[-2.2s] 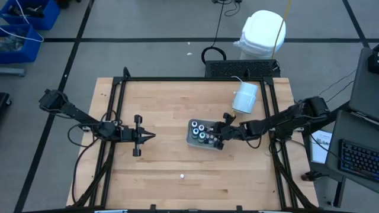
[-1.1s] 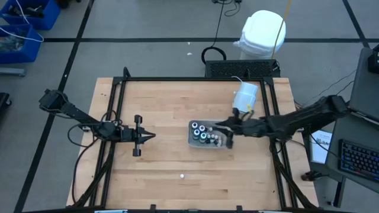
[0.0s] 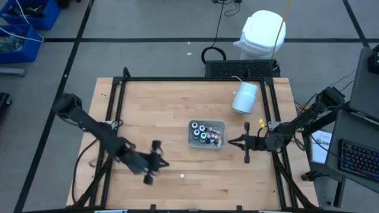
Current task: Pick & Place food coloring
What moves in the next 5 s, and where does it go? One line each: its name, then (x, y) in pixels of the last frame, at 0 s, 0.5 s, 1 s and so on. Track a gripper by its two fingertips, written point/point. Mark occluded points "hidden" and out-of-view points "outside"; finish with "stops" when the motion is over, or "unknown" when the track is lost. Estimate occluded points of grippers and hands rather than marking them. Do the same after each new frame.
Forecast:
small orange food coloring bottle with white cap: (182, 176) hidden hidden hidden hidden hidden hidden hidden hidden hidden (193, 190)
robot's left gripper: (170, 164)/(170, 165) (183, 179)/(181, 186) (186, 171)/(184, 179) (183, 173)/(180, 181) (185, 170)/(183, 178) (184, 171)/(182, 179) (185, 174)/(183, 180) (184, 177)/(183, 178) (187, 179)/(186, 180) (199, 172)/(199, 172) (192, 184)/(190, 190)

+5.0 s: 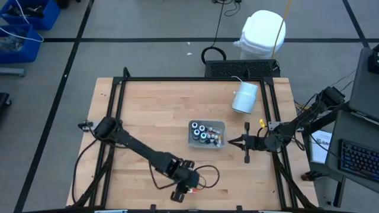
small orange food coloring bottle with white cap: (193, 190) (193, 192) hidden hidden hidden hidden (195, 164) hidden hidden hidden hidden
robot's left gripper: (192, 184)/(190, 190) (191, 183)/(189, 192) (193, 186)/(192, 194) (191, 182)/(190, 186) (191, 182)/(191, 184) (191, 168)/(190, 170) (194, 159)/(194, 161) stops
robot's right gripper: (228, 142)/(228, 141) (228, 142)/(228, 141) (228, 142)/(228, 141) (228, 142)/(228, 141) (228, 142)/(228, 141) (228, 147)/(228, 147) (207, 168)/(207, 162) (196, 158)/(198, 151) (196, 165)/(197, 161) (195, 162)/(195, 159) (195, 161)/(195, 159)

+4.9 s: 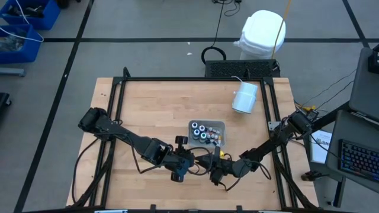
robot's left gripper: (192, 156)/(192, 159) (192, 156)/(191, 161) (189, 161)/(186, 171) (190, 166)/(186, 174) (200, 170)/(197, 170) (202, 169)/(199, 169) (204, 167)/(201, 168) stops
robot's right gripper: (195, 161)/(195, 159) (195, 161)/(195, 160) (202, 173)/(202, 170) (199, 166)/(198, 163) (204, 170)/(203, 167) stops

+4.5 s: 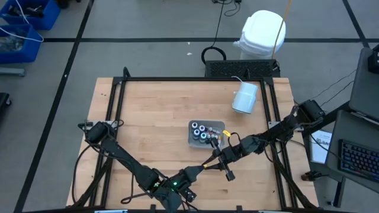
small orange food coloring bottle with white cap: (203, 167) (203, 166) (203, 165) (204, 154) (207, 137) (210, 119) hidden (220, 137) hidden hidden hidden
robot's left gripper: (205, 166)/(203, 167) (204, 166)/(203, 166) (204, 166)/(203, 166) (202, 163)/(201, 164) (196, 156)/(196, 158) (210, 116)/(210, 119) (214, 112)/(214, 115) (218, 131)/(217, 134) (215, 128)/(214, 131) (213, 139)/(212, 142) (229, 137)/(228, 140)
robot's right gripper: (203, 168)/(202, 165) (203, 168)/(202, 165) (203, 168)/(201, 165) (200, 162)/(199, 152) (217, 154)/(218, 146) (225, 151)/(227, 146) (233, 136)/(236, 133) (238, 130)/(239, 128) (242, 132)/(242, 132) (242, 129)/(243, 129) (242, 129)/(243, 129)

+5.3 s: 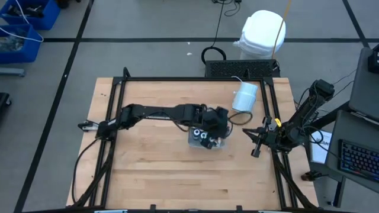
robot's left gripper: (226, 130)/(224, 133) (219, 133)/(218, 136) (218, 129)/(217, 131) (219, 131)/(218, 133) (218, 131)/(217, 133) (220, 127)/(218, 134) (200, 122)/(197, 130) (142, 115)/(142, 116) (136, 120)/(136, 120) (132, 126)/(132, 126) (136, 125)/(136, 125)
robot's right gripper: (242, 129)/(243, 129) (242, 129)/(243, 129) (242, 129)/(242, 129) (242, 130)/(242, 129) (242, 130)/(242, 129) (242, 130)/(242, 129) (242, 130)/(242, 129) (241, 136)/(241, 135) stops

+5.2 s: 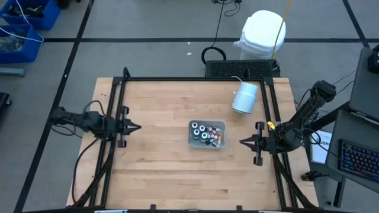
robot's left gripper: (142, 127)/(142, 127) (145, 131)/(145, 131) (148, 129)/(148, 129) (149, 130)/(149, 130) (150, 132)/(150, 132) (151, 135)/(151, 135) (151, 135)/(151, 135) (152, 131)/(152, 132) stops
robot's right gripper: (239, 141)/(239, 141) (238, 137)/(238, 137) (241, 130)/(241, 130) (246, 122)/(246, 122) (244, 117)/(244, 117) (238, 125)/(238, 125) stops

